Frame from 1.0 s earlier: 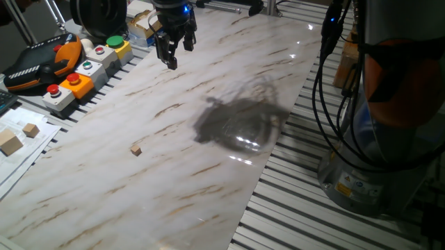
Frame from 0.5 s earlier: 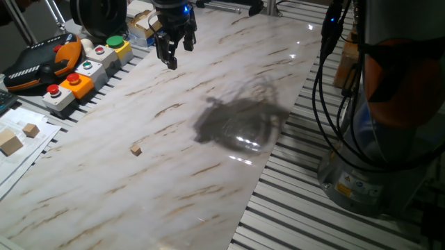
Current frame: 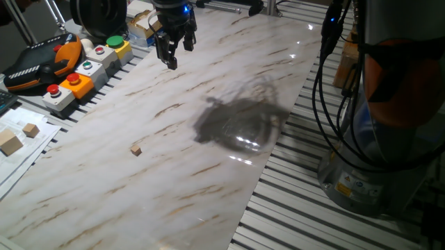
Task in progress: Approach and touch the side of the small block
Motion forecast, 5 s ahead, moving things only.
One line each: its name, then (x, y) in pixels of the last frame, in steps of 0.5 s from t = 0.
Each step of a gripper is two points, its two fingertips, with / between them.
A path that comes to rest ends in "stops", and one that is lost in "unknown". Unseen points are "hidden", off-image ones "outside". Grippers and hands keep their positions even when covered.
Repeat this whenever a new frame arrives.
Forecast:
gripper: (173, 68)/(190, 50) (175, 67)/(187, 53) (175, 72)/(179, 68) (171, 85)/(171, 85) (169, 104)/(169, 104) (164, 113)/(164, 113) (162, 118)/(162, 118) (162, 115)/(162, 115) (162, 115)/(162, 115) (160, 119)/(160, 119) (155, 123)/(155, 123)

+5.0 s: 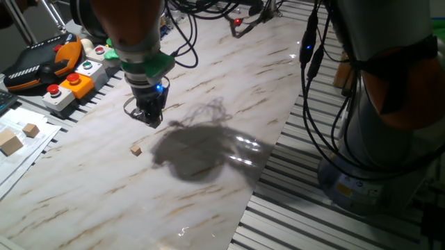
gripper: (154, 125)/(154, 125) (149, 127)/(149, 127) (148, 135)/(148, 135) (146, 140)/(146, 140) (144, 142)/(144, 142) (143, 143)/(143, 143) (142, 145)/(142, 145) (142, 141)/(142, 141) (149, 126)/(149, 126) (157, 113)/(157, 113) (158, 112)/(158, 112)

